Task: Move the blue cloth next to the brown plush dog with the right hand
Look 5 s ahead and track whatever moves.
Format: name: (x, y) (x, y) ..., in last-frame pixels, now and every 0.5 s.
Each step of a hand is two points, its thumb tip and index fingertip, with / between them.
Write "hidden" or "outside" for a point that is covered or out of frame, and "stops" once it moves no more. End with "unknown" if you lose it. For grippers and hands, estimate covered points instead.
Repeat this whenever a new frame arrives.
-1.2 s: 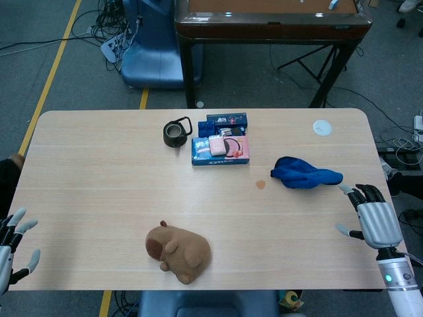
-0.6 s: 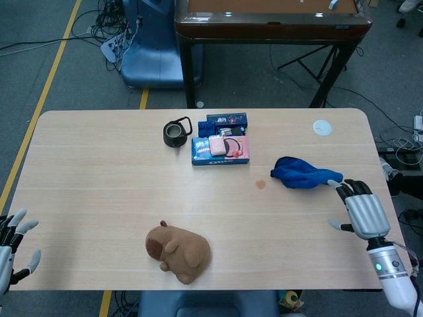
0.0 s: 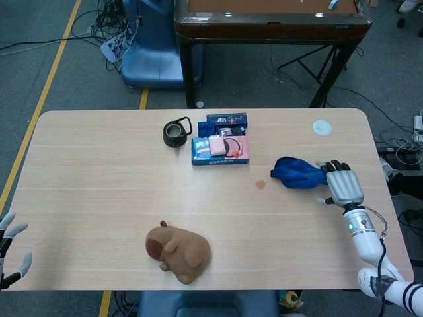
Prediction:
blue cloth: (303, 174) (303, 174) (291, 182) (262, 184) (258, 187) (268, 188) (279, 185) (269, 190) (247, 200) (262, 188) (268, 189)
right robot hand: (318, 199)/(317, 162) (307, 189)/(307, 164) (291, 181)/(289, 168) (263, 180)/(260, 166) (261, 184)/(258, 172) (273, 186)/(270, 174) (285, 183)/(282, 171) (272, 187)/(269, 176) (246, 198)/(241, 187) (268, 186)/(265, 174) (267, 187)/(263, 175)

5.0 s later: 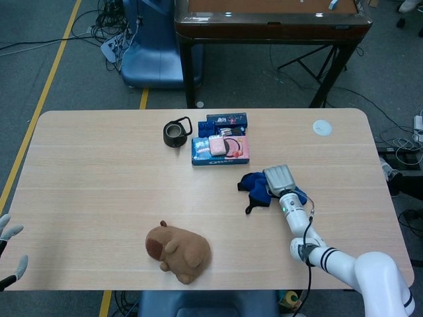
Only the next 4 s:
blue cloth: (268, 189) (239, 208) (259, 191) (273, 178) (255, 195) (239, 227) (236, 235) stops
left robot hand: (26, 256)/(22, 227) (24, 257)/(20, 228) (26, 257)/(23, 228) (26, 256)/(23, 227) (26, 256)/(22, 227) (26, 256)/(23, 227) (26, 256)/(23, 227) (30, 256)/(27, 227) (35, 256)/(32, 226)
right robot hand: (267, 187)/(263, 175) (235, 207)/(229, 195) (260, 187)/(256, 176) (272, 175)/(270, 162) (255, 193)/(251, 179) (242, 225)/(235, 210) (244, 238)/(224, 205) (281, 228)/(268, 188) (325, 215)/(325, 170)

